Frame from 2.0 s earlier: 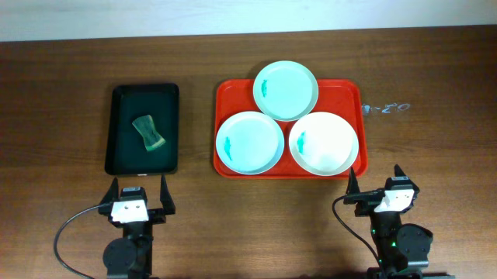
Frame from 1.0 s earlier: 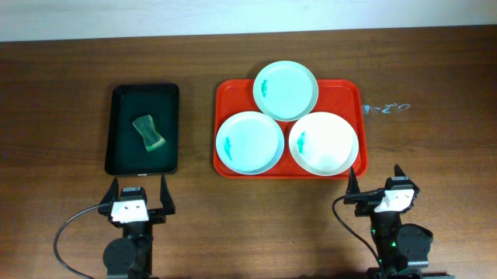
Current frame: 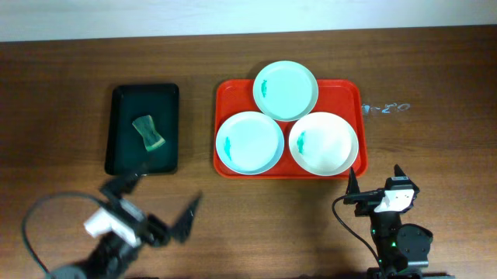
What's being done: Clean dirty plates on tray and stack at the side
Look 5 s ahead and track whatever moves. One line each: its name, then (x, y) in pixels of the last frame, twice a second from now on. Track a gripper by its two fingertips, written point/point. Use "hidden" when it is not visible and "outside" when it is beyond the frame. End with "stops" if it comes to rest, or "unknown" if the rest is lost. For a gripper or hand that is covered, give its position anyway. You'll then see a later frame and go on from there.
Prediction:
green and yellow sponge: (148, 133) (148, 133) (148, 133) (148, 133) (150, 135) (145, 127) (129, 102) (179, 111) (253, 138) (248, 141) (248, 141)
robot's left gripper: (154, 158)/(200, 194) (121, 113)/(163, 105) (130, 123)/(156, 110) (147, 126)/(147, 126) (153, 139)/(155, 138) (149, 147)/(161, 141) (141, 138)/(141, 138) (141, 117)/(141, 117) (257, 141)/(257, 141) (151, 128)/(191, 111) (131, 153)/(172, 135)
robot's right gripper: (352, 169)/(393, 166) (352, 169)/(393, 166) (352, 169)/(393, 166) (352, 169)/(393, 166) (352, 169)/(393, 166) (352, 169)/(393, 166) (352, 169)/(393, 166) (352, 169)/(394, 166) (352, 169)/(394, 166) (352, 169)/(394, 166) (348, 193)/(375, 161)

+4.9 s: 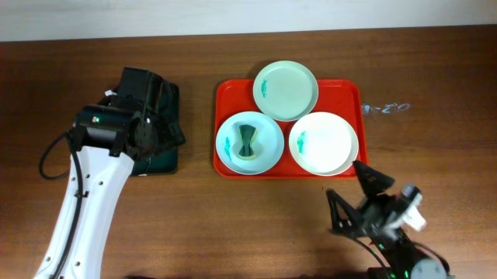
robot's left gripper: (131, 153)/(172, 134) (130, 153)/(172, 135) (130, 153)/(172, 135) (130, 153)/(172, 135) (146, 148)/(179, 133) (243, 143)/(254, 142) (243, 145)/(254, 145) (219, 142)/(219, 142) (241, 136)/(241, 136) (237, 138)/(237, 138) (200, 117)/(200, 117)
robot's right gripper: (331, 191)/(355, 163) (320, 87)/(347, 87) (273, 129)/(286, 129) (277, 144)/(290, 143) (278, 140)/(283, 140) (277, 141)/(282, 141) (277, 141)/(282, 141) (276, 141)/(281, 141) (276, 142)/(281, 142) (273, 142)/(278, 142) (284, 141)/(284, 141)

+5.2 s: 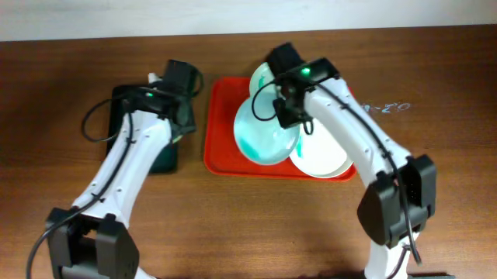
green and yellow sponge: (178, 129) (155, 135) (155, 135) (158, 134) (167, 132) (176, 129) (237, 128) hidden (224, 119) (229, 127) hidden
light blue plate: (266, 129) (299, 90) (399, 100) (401, 109) stops
pale green plate: (282, 88) (282, 88) (282, 88) (279, 92) (263, 111) (248, 129) (246, 133) (241, 132) stops
robot's left gripper: (169, 125)/(169, 125) (150, 130)/(150, 130) (150, 129)/(150, 129) (154, 128)/(154, 128) (154, 128)/(154, 128) (172, 124)/(172, 124) (237, 125)/(237, 125) (213, 124)/(213, 124) (220, 116)/(220, 116) (229, 125)/(229, 125) (206, 122)/(206, 122)
robot's right gripper: (296, 115)/(296, 115) (304, 85)/(304, 85) (431, 116)/(436, 120) (322, 64)/(344, 62) (296, 86)/(314, 83) (276, 117)/(276, 117) (273, 125)/(273, 125) stops

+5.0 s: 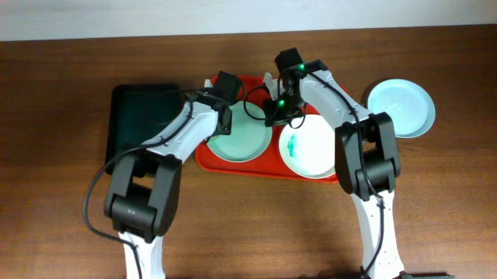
green and yellow sponge: hidden (160, 113) (220, 110) (223, 123) (226, 123) (224, 143) hidden hidden (152, 111) (154, 111) (157, 112)
pale green plate: (239, 131) (256, 118) (241, 137) (239, 136) (239, 136) (238, 139) (237, 134) (257, 116) (278, 96) (312, 95) (352, 100)
robot's left gripper: (209, 126)/(209, 126) (150, 107)/(150, 107) (224, 111)/(224, 111) (226, 121)/(227, 121) (227, 119)/(227, 119) (220, 136)/(220, 136) (219, 133)/(219, 133) (166, 114)/(166, 114) (142, 117)/(142, 117) (151, 118)/(151, 118) (155, 117)/(155, 117)
robot's right gripper: (268, 125)/(268, 125) (266, 87)/(267, 87) (265, 124)/(265, 124) (264, 124)/(265, 124) (264, 124)/(265, 124) (263, 125)/(263, 125) (263, 125)/(263, 125) (269, 100)/(270, 100) (274, 76)/(274, 76) (444, 103)/(444, 103) (367, 103)/(375, 104)

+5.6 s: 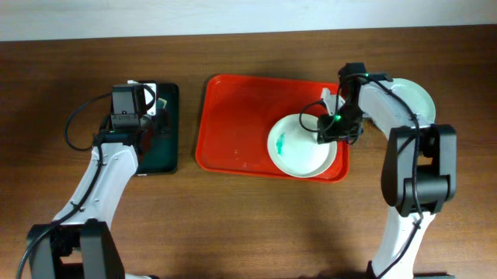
green and yellow sponge: (161, 113) (163, 113) (183, 115) (221, 130) (236, 135) (237, 143) (218, 133) (185, 114) (151, 135) stops
white plate: (302, 145) (290, 141) (284, 137) (262, 138) (246, 140) (245, 141) (243, 142) (243, 141) (255, 133) stops
robot's left gripper: (156, 117)/(156, 117) (157, 117)/(157, 117) (166, 117)/(166, 117) (234, 132)/(234, 132) (217, 134)/(217, 134) (228, 146)/(228, 146) (225, 148)/(225, 148) (155, 114)/(155, 114) (137, 138)/(166, 122) (124, 115)/(155, 98) (124, 115)/(155, 98)
robot's right gripper: (317, 143)/(330, 141) (316, 149)/(324, 150) (315, 146)/(322, 147) (276, 136)/(276, 136) (274, 136)/(274, 136) (275, 137)/(275, 137) (274, 138)/(274, 138) (272, 139)/(272, 139) (282, 128)/(282, 128) (256, 84)/(256, 84) (281, 127)/(281, 127)

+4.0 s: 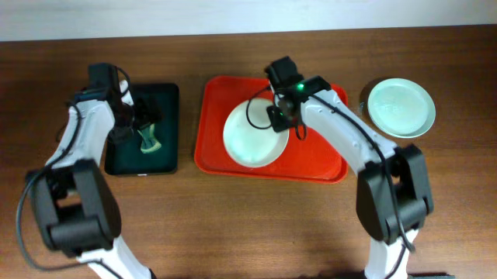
green and yellow sponge: (148, 136) (147, 136) (147, 136) (148, 136) (149, 133) (206, 130) (234, 123) (193, 115) (148, 116) (149, 130) (150, 135)
white plate: (256, 133) (258, 132) (257, 133) (248, 140) (250, 141) (244, 137) (241, 140) (240, 140) (242, 131) (248, 98) (317, 86)
robot's left gripper: (134, 133)/(164, 116) (124, 115)/(155, 98) (125, 117)/(156, 100) (136, 141)/(151, 133) (145, 129)/(145, 129) (224, 117)/(224, 117) (211, 117)/(211, 117) (210, 127)/(210, 127) (147, 125)/(147, 125) (123, 112)/(157, 96) (123, 113)/(157, 96)
robot's right gripper: (284, 119)/(284, 119) (256, 84)/(257, 84) (279, 127)/(279, 127) (277, 133)/(277, 133) (280, 119)/(280, 119) (271, 130)/(271, 130) (269, 132)/(269, 132) (270, 133)/(270, 133) (270, 133)/(270, 133) (276, 98)/(277, 98) (278, 66)/(278, 66)

